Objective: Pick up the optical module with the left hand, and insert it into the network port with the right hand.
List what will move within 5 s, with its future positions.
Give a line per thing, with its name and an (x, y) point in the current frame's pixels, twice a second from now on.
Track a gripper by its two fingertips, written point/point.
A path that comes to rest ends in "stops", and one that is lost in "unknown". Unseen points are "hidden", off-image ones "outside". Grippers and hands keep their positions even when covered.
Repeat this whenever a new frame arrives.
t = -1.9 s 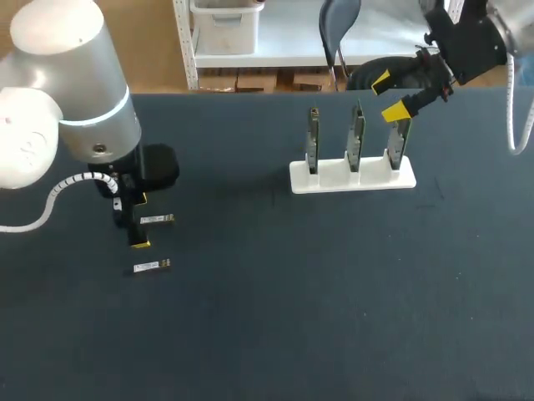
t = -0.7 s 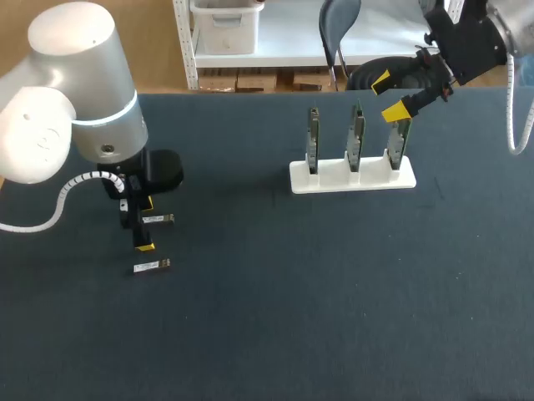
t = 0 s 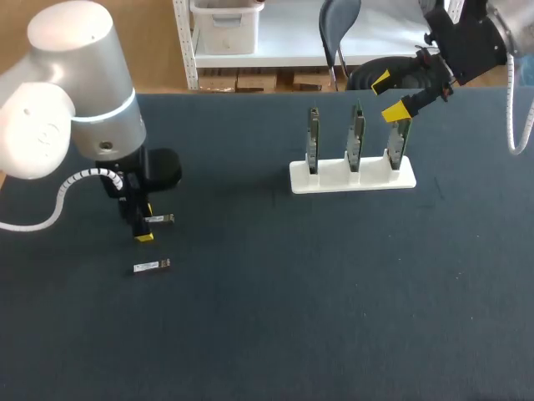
silver optical module with white label: (157, 219) (163, 219) (173, 140) (234, 48) (317, 32) (348, 46) (361, 57) (363, 70) (365, 76) (363, 80) (362, 83)
robot's left gripper: (146, 218)/(146, 239) (152, 221)/(152, 226) (164, 146)/(167, 150) (230, 57)/(233, 60) (312, 44)/(315, 48) (351, 57)/(353, 61) (362, 70)/(363, 74) (363, 81)/(365, 85) (363, 85)/(365, 90) (360, 89)/(362, 93) (360, 91)/(362, 95)

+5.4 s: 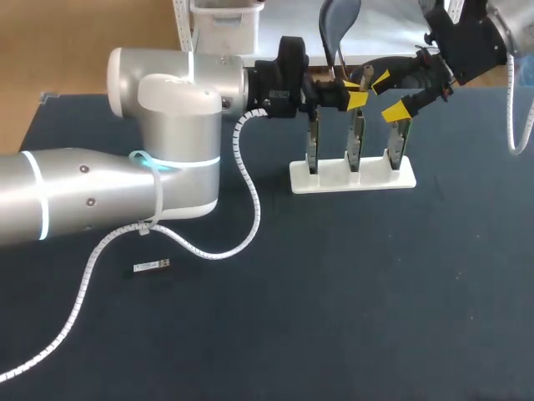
robot's left gripper: (362, 93)/(364, 97) (364, 96)/(366, 99) (364, 96)/(366, 100) (364, 96)/(366, 100) (364, 96)/(366, 100) (364, 96)/(366, 100) (364, 96)/(366, 100) (364, 96)/(366, 100) (364, 96)/(366, 101) (357, 88)/(368, 113) (348, 93)/(359, 119)
robot's right gripper: (384, 115)/(374, 91) (384, 115)/(374, 91) (384, 115)/(374, 91) (386, 92)/(376, 63) (376, 90)/(364, 60) (370, 91)/(360, 64) (373, 89)/(363, 63) (370, 81)/(366, 70) (368, 80)/(366, 76) stops

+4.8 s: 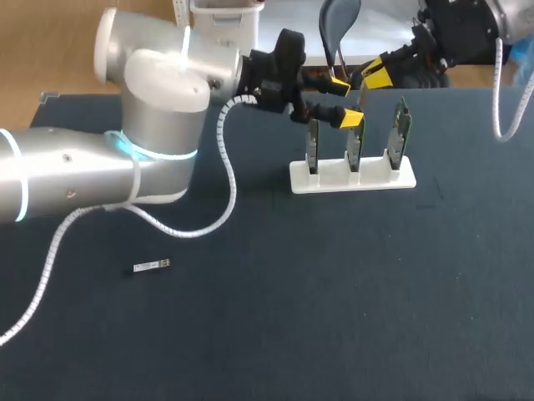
robot's left gripper: (347, 91)/(359, 117) (345, 99)/(355, 127) (344, 102)/(353, 129) (343, 107)/(351, 134) stops

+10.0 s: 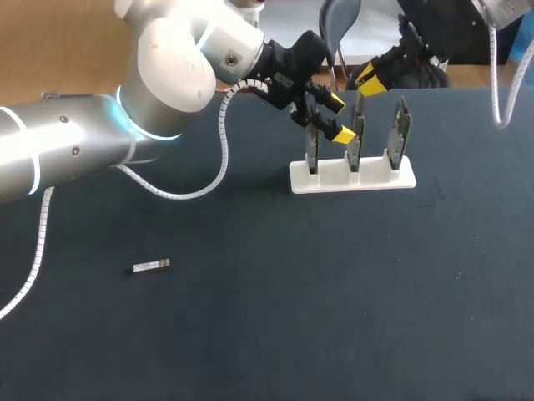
silver optical module with white label: (360, 97) (360, 97) (360, 97) (361, 98) (361, 99) (360, 102) (360, 105) stops
robot's right gripper: (362, 90)/(360, 85) (361, 92)/(359, 87) (362, 90)/(360, 86) (362, 91)/(361, 86) (362, 92)/(360, 87) (361, 95)/(360, 90) (361, 99)/(358, 91) (370, 99)/(360, 73) (364, 84)/(359, 72) (357, 83)/(357, 83) (356, 94)/(356, 94)

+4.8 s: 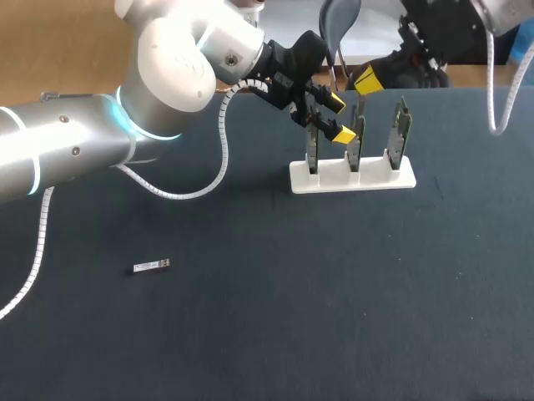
silver optical module with white label: (360, 106) (359, 111) (358, 115) (358, 118) stops
robot's right gripper: (358, 88)/(358, 88) (355, 101)/(355, 101) (351, 104)/(351, 104) (357, 99)/(357, 99) (358, 103)/(358, 102) (358, 105)/(358, 104) (357, 107)/(357, 106) (355, 95)/(355, 95) (396, 87)/(396, 87) (428, 100)/(428, 100) (430, 99)/(430, 99)

